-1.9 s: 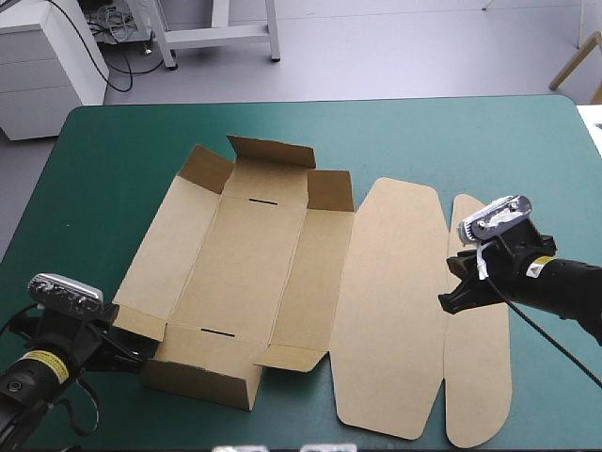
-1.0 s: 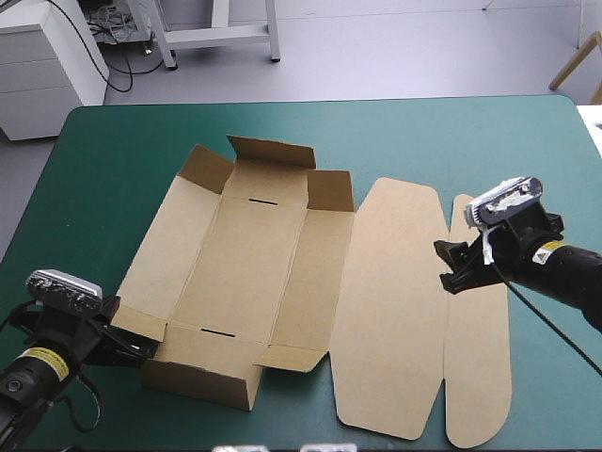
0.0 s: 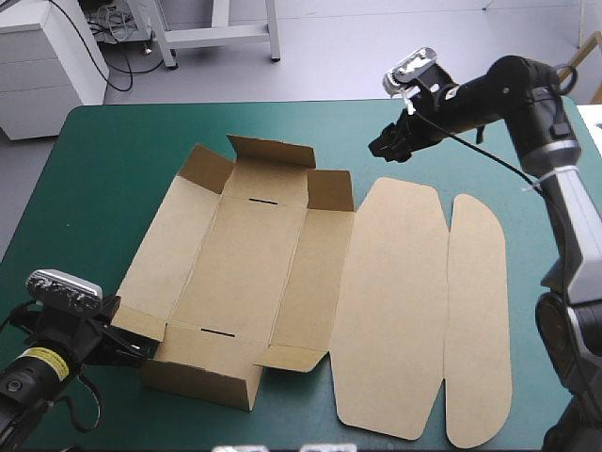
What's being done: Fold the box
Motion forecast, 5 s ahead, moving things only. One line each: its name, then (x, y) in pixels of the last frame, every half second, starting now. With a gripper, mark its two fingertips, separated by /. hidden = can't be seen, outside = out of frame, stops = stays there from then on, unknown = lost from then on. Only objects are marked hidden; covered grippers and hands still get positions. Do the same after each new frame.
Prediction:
brown cardboard box: (318, 291) (318, 291) (317, 290) (314, 284) (308, 285) (302, 292) stops
left gripper: (125, 310)/(152, 347) (125, 310)/(152, 347) (125, 310)/(152, 348) (124, 310)/(150, 348) (121, 307)/(148, 350) (119, 302)/(147, 351) stops
right gripper: (380, 154)/(371, 147) (347, 178)/(345, 167) (319, 196)/(324, 185) (316, 192)/(320, 185) (307, 196)/(310, 191) (295, 207)/(299, 199) (294, 212)/(299, 198) (292, 202)/(301, 186) (320, 165)/(335, 147) (379, 148)/(401, 129) (435, 185)/(461, 171)

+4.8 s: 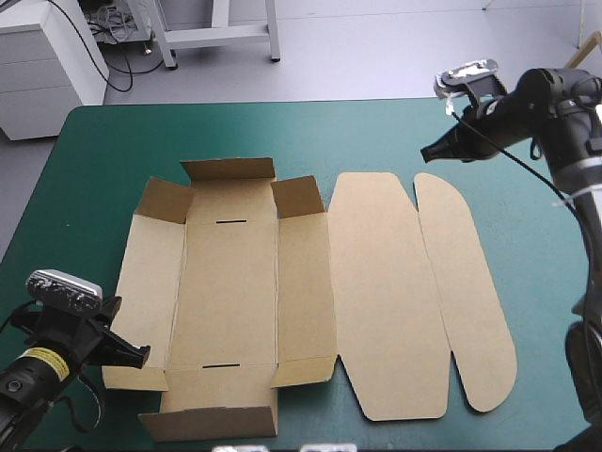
left gripper: (119, 302)/(147, 351) (118, 291)/(146, 336) (123, 274)/(151, 314) (108, 236)/(140, 263) (42, 221)/(72, 234) (37, 225)/(42, 243) (48, 235)/(32, 251) (83, 266)/(50, 285) (128, 301)/(87, 324) (156, 312)/(115, 327) (174, 322)/(126, 332)
right gripper: (424, 154)/(451, 142) (452, 233)/(477, 214) (476, 303)/(501, 278) (480, 320)/(508, 291) (482, 318)/(510, 288) stops

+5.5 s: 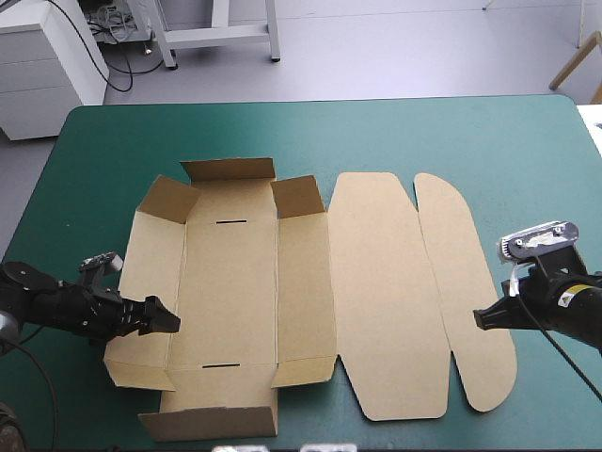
brown cardboard box: (303, 294) (307, 293) (311, 292) (352, 298) (372, 308) (297, 308) (293, 313) stops
left gripper: (180, 325)/(131, 336) (176, 329)/(155, 332) (164, 305)/(159, 306) (208, 241)/(203, 236) (246, 213)/(241, 202) (247, 194)/(245, 184) (240, 212)/(240, 201) (236, 218)/(236, 207) stops
right gripper: (477, 317)/(504, 286) (477, 317)/(504, 286) (477, 316)/(504, 284) (477, 311)/(504, 280) (479, 299)/(507, 265) (478, 297)/(507, 263) (475, 293)/(502, 259) (485, 273)/(502, 235) (499, 212)/(491, 167) (467, 151)/(452, 124) (430, 155)/(419, 144)

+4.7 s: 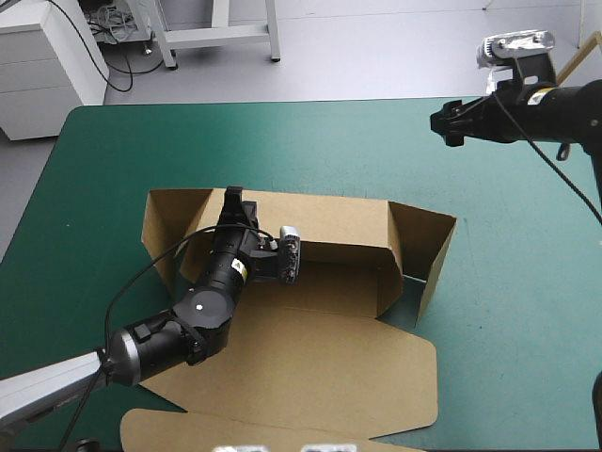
brown cardboard box: (293, 315) (293, 315) (292, 315) (287, 317) (284, 318) (282, 319) (282, 319) (284, 322) (288, 328) (292, 333) (293, 334)
left gripper: (234, 218)/(234, 207) (234, 218)/(234, 207) (234, 218)/(234, 207) (233, 218)/(233, 207) (233, 218)/(233, 207) (233, 218)/(233, 207) (233, 217)/(233, 207) (247, 228)/(248, 213) (275, 250)/(278, 226) (303, 271)/(307, 238) (285, 302)/(272, 219)
right gripper: (448, 140)/(433, 122) (415, 167)/(408, 163) (414, 202)/(409, 198) (415, 232)/(411, 227) (403, 261)/(400, 254) (376, 278)/(374, 271) (362, 271)/(368, 265) (365, 261)/(377, 257) (367, 258)/(378, 254) (369, 254)/(380, 251) (370, 253)/(380, 250)

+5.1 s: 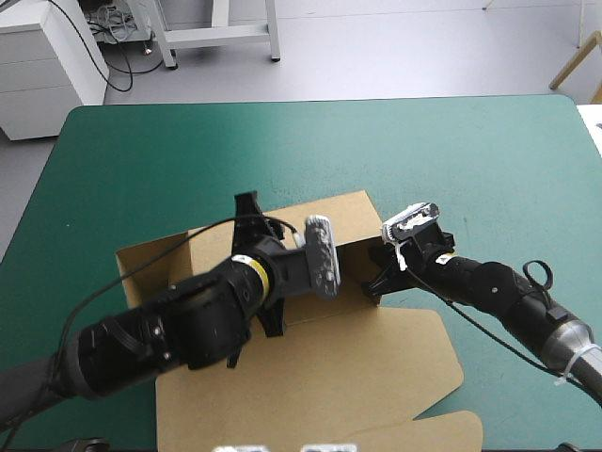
brown cardboard box: (293, 334) (299, 333) (321, 327) (352, 315) (371, 309) (373, 295) (371, 292) stops
left gripper: (277, 311)/(258, 211) (215, 244)/(158, 168) (157, 230)/(108, 175) (131, 225)/(101, 186) (132, 218)/(103, 184) (133, 215)/(104, 181) (131, 218)/(103, 184) (133, 219)/(105, 187) (134, 228)/(107, 199) (134, 232)/(108, 205) (134, 235)/(108, 210)
right gripper: (370, 253)/(380, 250) (374, 252)/(383, 249) (394, 243)/(402, 240) (424, 228)/(433, 225) (417, 200)/(426, 196) (396, 193)/(408, 190) (399, 178)/(421, 182) (423, 180)/(448, 186) (395, 184)/(417, 191) (392, 190)/(410, 193) (391, 197)/(405, 195)

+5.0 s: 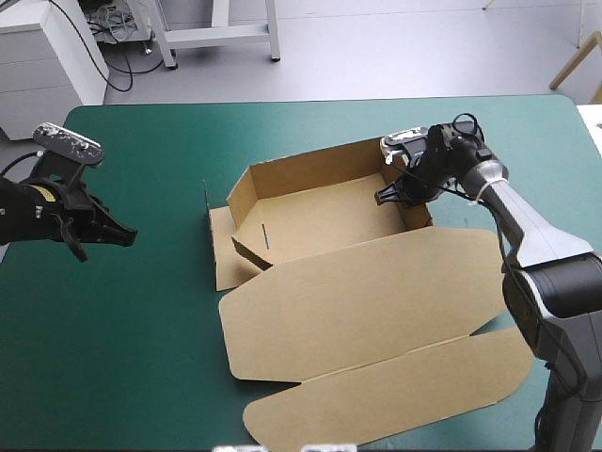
brown cardboard box: (368, 294) (387, 281) (407, 267) (426, 251) (416, 246) (415, 250) (415, 254) (403, 248) (404, 246) (389, 243) (375, 229)
left gripper: (134, 235)/(108, 210) (136, 234)/(109, 210) (137, 234)/(110, 210) (153, 241)/(126, 224) (189, 261)/(177, 251) (218, 240)/(210, 233) (247, 218)/(241, 212) (252, 205)/(248, 201) (248, 190)/(244, 186) (269, 190)/(262, 176) (280, 182)/(262, 175)
right gripper: (391, 197)/(404, 195) (422, 181)/(435, 179) (454, 165)/(465, 164) (499, 151)/(510, 149) (494, 148)/(504, 146) (489, 154)/(500, 152) (485, 160)/(496, 158) (464, 159)/(476, 157) (453, 156)/(465, 153) (439, 155)/(451, 151) (424, 148)/(436, 144)

